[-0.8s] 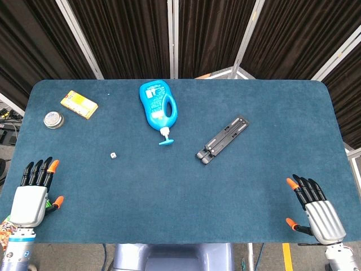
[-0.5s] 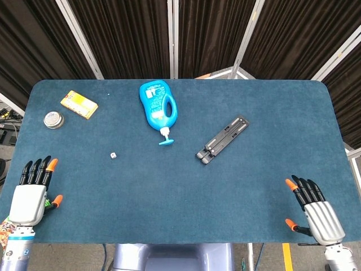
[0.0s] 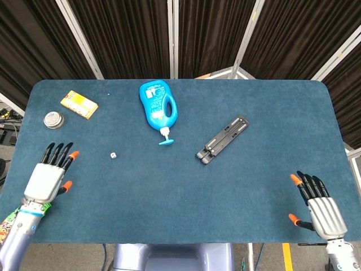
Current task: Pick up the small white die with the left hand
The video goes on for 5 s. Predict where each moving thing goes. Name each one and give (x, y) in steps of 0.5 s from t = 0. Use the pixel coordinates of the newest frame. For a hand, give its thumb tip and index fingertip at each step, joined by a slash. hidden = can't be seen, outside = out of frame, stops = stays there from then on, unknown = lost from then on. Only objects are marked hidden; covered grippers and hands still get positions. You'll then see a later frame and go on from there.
small white die: (113, 155) (113, 155) (113, 155) (113, 155) hidden hidden hidden hidden hidden hidden (147, 194)
left hand: (71, 182)/(78, 152) (103, 148)/(106, 134) (117, 148)/(122, 135) (122, 146)/(126, 133) (121, 147)/(126, 133) (123, 147)/(130, 132) (139, 152)/(147, 135) (143, 164)/(150, 145) (110, 179)/(113, 153) (76, 193)/(76, 161) (56, 202)/(54, 166)
right hand: (289, 215)/(291, 175) (292, 212)/(295, 173) (296, 210)/(300, 171) (296, 209)/(301, 169) (296, 209)/(301, 169) (295, 209)/(300, 169) (294, 210)/(300, 170) (294, 211)/(300, 171) (293, 212)/(298, 172) (292, 212)/(296, 173) (291, 213)/(295, 173)

